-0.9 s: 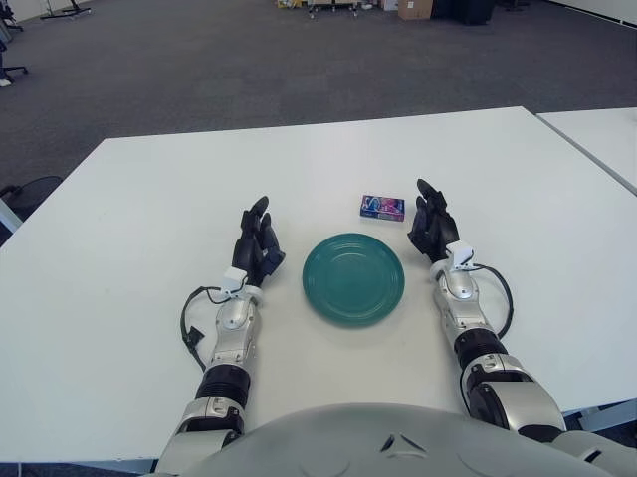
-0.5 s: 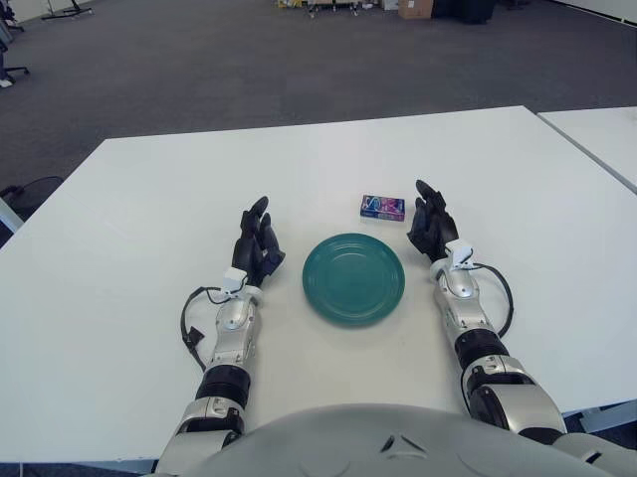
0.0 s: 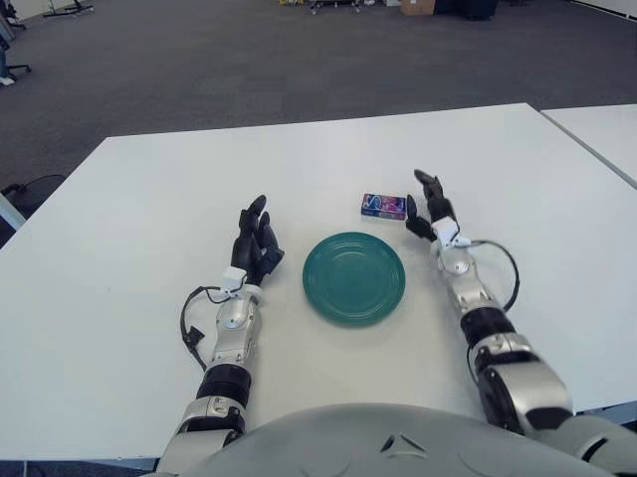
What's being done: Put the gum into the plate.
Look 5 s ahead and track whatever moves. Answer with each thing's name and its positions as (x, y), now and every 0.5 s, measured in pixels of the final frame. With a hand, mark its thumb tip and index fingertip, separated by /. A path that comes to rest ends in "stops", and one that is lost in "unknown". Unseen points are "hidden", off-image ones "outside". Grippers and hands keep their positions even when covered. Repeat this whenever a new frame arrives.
blue and pink gum pack: (384, 207) (384, 207) (384, 207) (384, 207) (384, 207) (385, 207) (386, 207) (386, 208) (384, 184) (376, 145) (354, 148)
right robot hand: (409, 196)/(416, 171) (372, 178)/(380, 139) (350, 179)/(356, 132) (362, 202)/(368, 158) (367, 221)/(371, 178) (376, 223)/(382, 186) (385, 225)/(393, 193) (388, 224)/(390, 192) (386, 201)/(392, 169) (375, 165)/(386, 131) (354, 170)/(359, 134)

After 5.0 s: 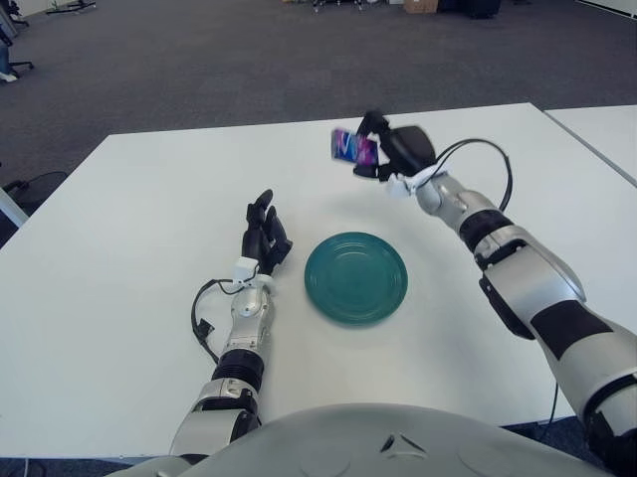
blue and pink gum pack: (354, 148) (348, 202) (354, 223) (354, 230) (355, 252) (349, 264) stops
right robot hand: (354, 170)/(359, 134) (357, 220)/(349, 183) (364, 240)/(353, 204) (364, 245)/(351, 209) (368, 267)/(351, 230) (371, 259)/(341, 210) (369, 260)/(338, 202) (366, 260)/(334, 194) (376, 216)/(371, 164) (406, 211)/(402, 177) (412, 192)/(410, 174)

